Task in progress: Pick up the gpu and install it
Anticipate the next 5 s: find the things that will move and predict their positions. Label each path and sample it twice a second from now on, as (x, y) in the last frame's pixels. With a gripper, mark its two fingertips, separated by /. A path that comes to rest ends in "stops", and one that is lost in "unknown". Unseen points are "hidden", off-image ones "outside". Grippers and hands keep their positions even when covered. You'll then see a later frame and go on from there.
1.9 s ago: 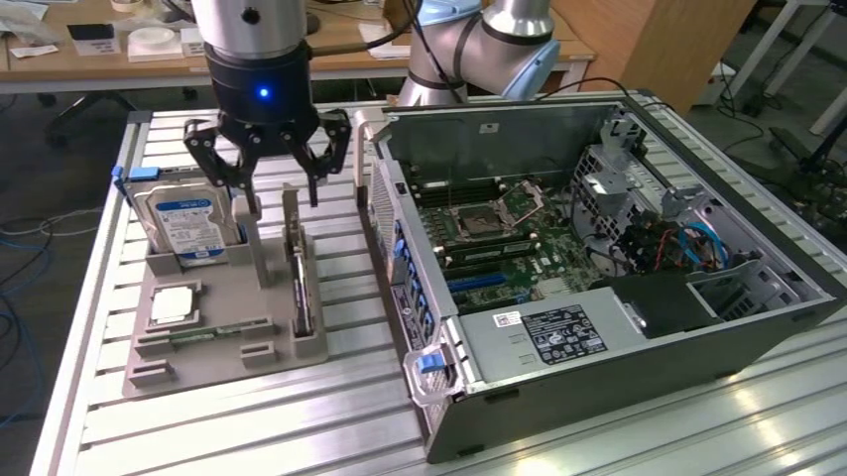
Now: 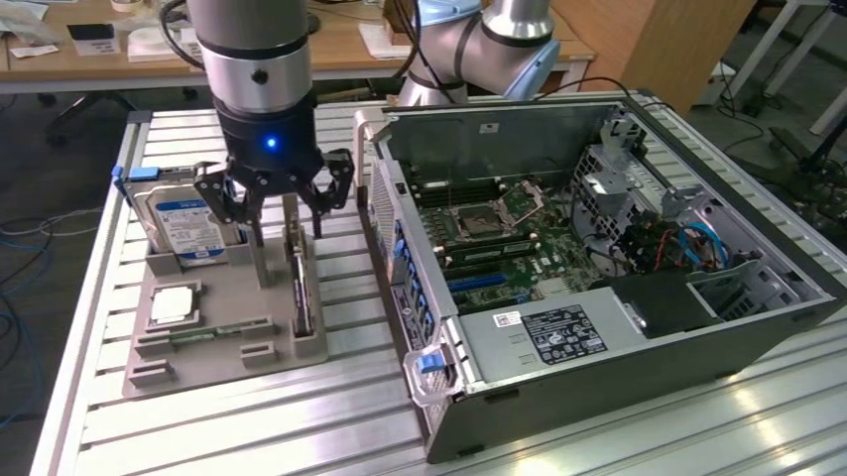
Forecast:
gripper: (314, 235)/(262, 242) (315, 242)/(263, 249) (316, 248)/(265, 256) (316, 254)/(266, 262) (317, 259)/(267, 267) (317, 262)/(268, 270) (317, 267)/(269, 275) (318, 273)/(270, 280) (319, 277)/(271, 285) stops

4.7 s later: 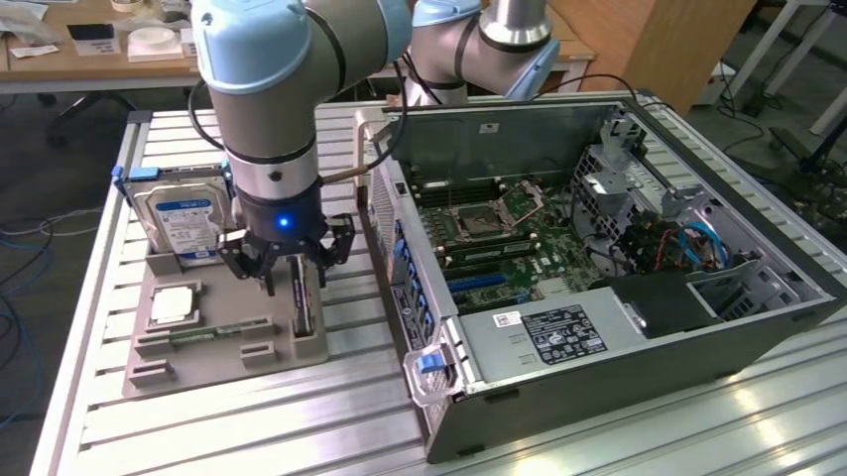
gripper: (319, 283)/(273, 291) (319, 283)/(273, 291) (320, 286)/(273, 294) (316, 288)/(277, 294) (313, 289)/(281, 294) (310, 290)/(285, 294) stops

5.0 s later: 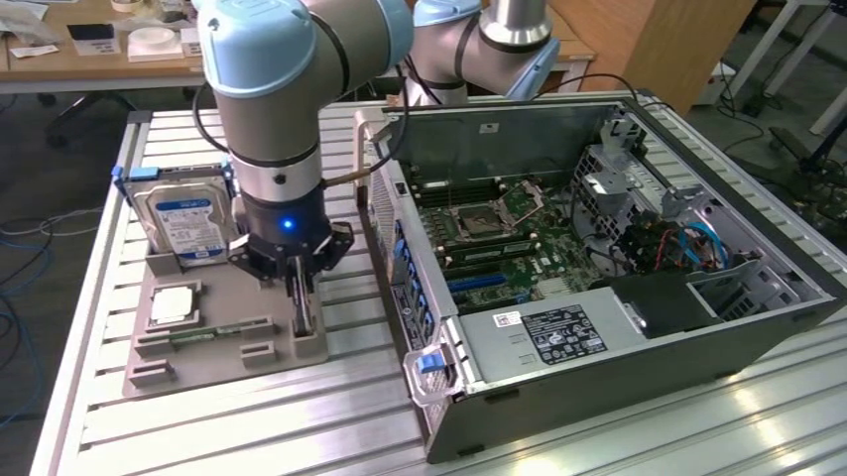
graphics card: (299, 278) (298, 274) (297, 270) (296, 264) (295, 257) (293, 248) (291, 240) (290, 231) (289, 223) (288, 214) (286, 206)
gripper: (307, 289)/(291, 291) (306, 283)/(290, 286) (305, 277)/(289, 280) (305, 271)/(288, 273) (304, 263)/(287, 266) (303, 255)/(286, 258) (302, 247)/(284, 250) (300, 238)/(283, 241) (299, 230)/(281, 232) (298, 221)/(279, 223) (297, 210)/(278, 212)

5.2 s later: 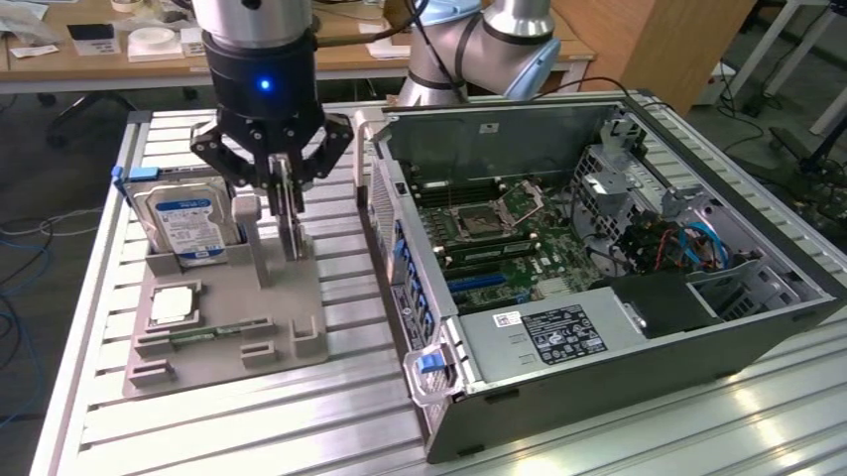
graphics card: (286, 202) (284, 190) (282, 177) (279, 163) (277, 148) (275, 132) (274, 130) (274, 128) (277, 128) (284, 127) (293, 126)
gripper: (296, 206)/(277, 209) (295, 196)/(275, 198) (293, 184)/(273, 186) (292, 171)/(271, 173) (290, 158)/(268, 159) (288, 144)/(266, 146) (288, 143)/(266, 144) (288, 143)/(266, 144) (291, 142)/(268, 144) (298, 142)/(276, 143) (304, 141)/(282, 143)

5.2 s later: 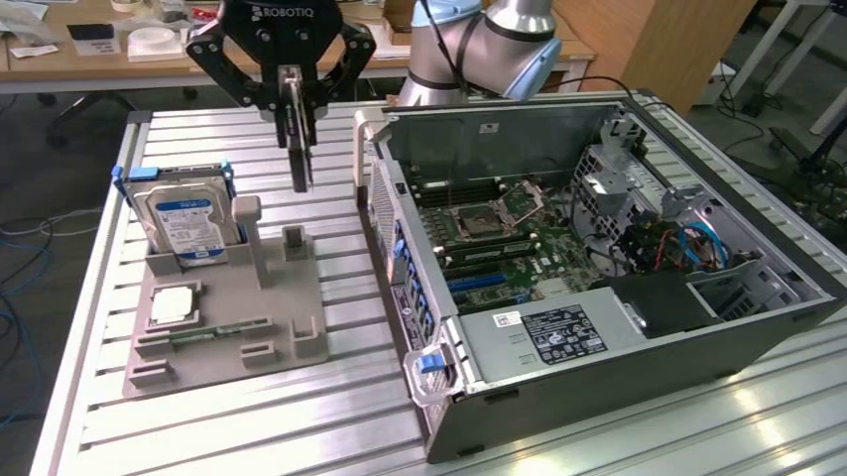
graphics card: (296, 126) (305, 125) (314, 125) (323, 124) (333, 123) (337, 123) (347, 122) (354, 122) (363, 122) (372, 122) (382, 122)
gripper: (307, 141)/(286, 143) (316, 140)/(295, 142) (324, 140)/(303, 141) (333, 139)/(312, 141) (340, 139)/(319, 140) (346, 138)/(325, 140) (353, 138)/(332, 139) (358, 138)/(338, 139) (366, 137)/(346, 139) (373, 137)/(353, 138) (381, 136)/(362, 138)

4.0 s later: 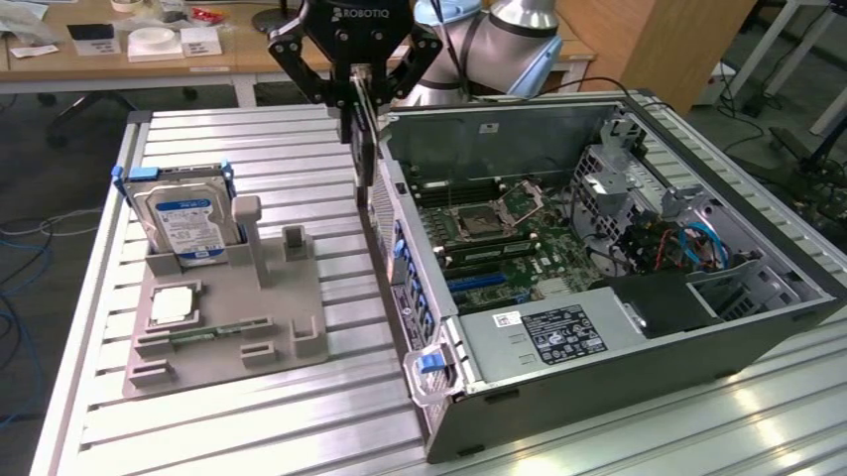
graphics card: (363, 122) (372, 122) (382, 122) (391, 122) (401, 122) (413, 121) (426, 121) (439, 121) (450, 120) (461, 119) (471, 119)
gripper: (366, 137)/(346, 139) (373, 137)/(353, 138) (381, 136)/(362, 138) (394, 135)/(374, 137) (404, 135)/(384, 136) (416, 134)/(397, 135) (427, 133)/(409, 134) (437, 132)/(419, 133) (447, 131)/(429, 133) (457, 131)/(439, 132) (467, 130)/(449, 131)

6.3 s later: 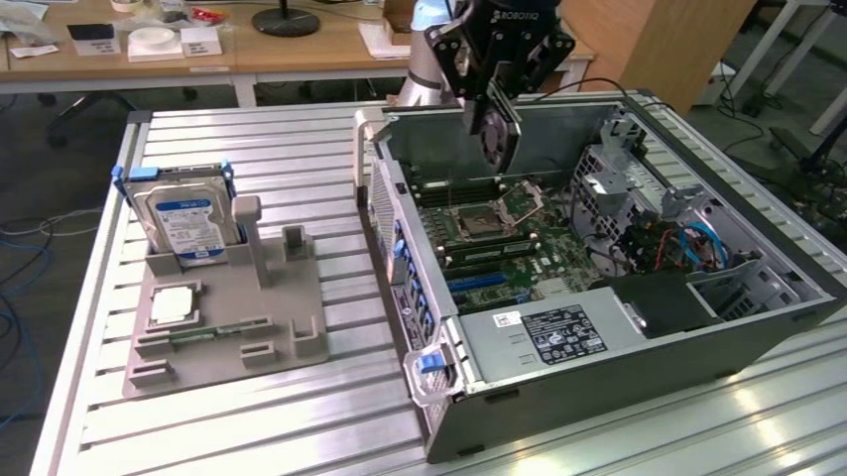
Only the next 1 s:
graphics card: (495, 116) (508, 116) (519, 115)
gripper: (489, 128)/(472, 129) (499, 127)/(482, 129) (511, 126)/(494, 128)

